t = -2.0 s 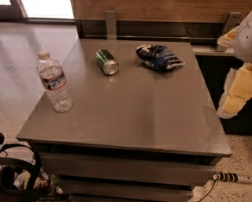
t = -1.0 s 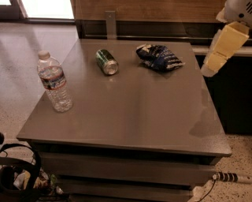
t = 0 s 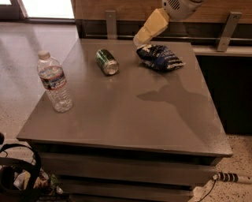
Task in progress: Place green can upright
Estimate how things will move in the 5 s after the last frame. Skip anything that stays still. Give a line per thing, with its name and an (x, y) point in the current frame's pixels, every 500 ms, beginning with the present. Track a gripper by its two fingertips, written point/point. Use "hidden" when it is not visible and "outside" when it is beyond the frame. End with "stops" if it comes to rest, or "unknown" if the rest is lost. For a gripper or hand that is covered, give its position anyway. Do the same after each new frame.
robot gripper: (137, 43)/(174, 9) (126, 44)/(166, 15) (115, 45)/(158, 21) (104, 50)/(147, 31) (95, 54)/(136, 35) (88, 58)/(127, 40) (86, 62)/(127, 45) (85, 64)/(126, 48) (84, 66)/(126, 51) (82, 68)/(124, 53) (83, 70)/(124, 54)

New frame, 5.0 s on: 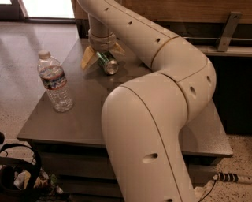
green can: (107, 62) (107, 62) (105, 63) (104, 63) (105, 61) (107, 56) (109, 47) (109, 40) (109, 38) (109, 39) (109, 40)
robot gripper: (83, 70)/(124, 54) (90, 72)/(118, 58) (96, 71)/(114, 60) (96, 71)/(113, 60) (97, 69)/(114, 58) (98, 63)/(115, 53) (99, 52)/(118, 42) (98, 47)/(115, 35) (98, 45)/(114, 32) (99, 46)/(114, 33) (100, 47)/(113, 33)

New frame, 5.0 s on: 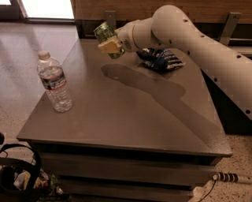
green can: (109, 40) (108, 43) (107, 45) (106, 47) (105, 49) (105, 50) (106, 49) (111, 52) (114, 56) (111, 58) (113, 60)
robot gripper: (100, 47)/(113, 33) (99, 50)/(113, 35) (98, 52)/(113, 37) (96, 53)/(112, 39) (95, 54)/(111, 41) (94, 54)/(111, 42) (95, 54)/(111, 42) (100, 57)/(117, 45) (104, 60)/(120, 49) (101, 62)/(117, 51) (102, 63)/(119, 53)

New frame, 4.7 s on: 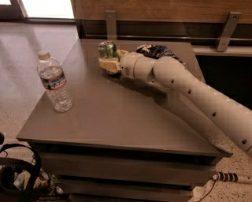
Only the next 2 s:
green can: (109, 58) (114, 61) (117, 62) stops
robot gripper: (100, 62)/(115, 51) (104, 64)/(121, 55) (107, 65)/(124, 56) stops

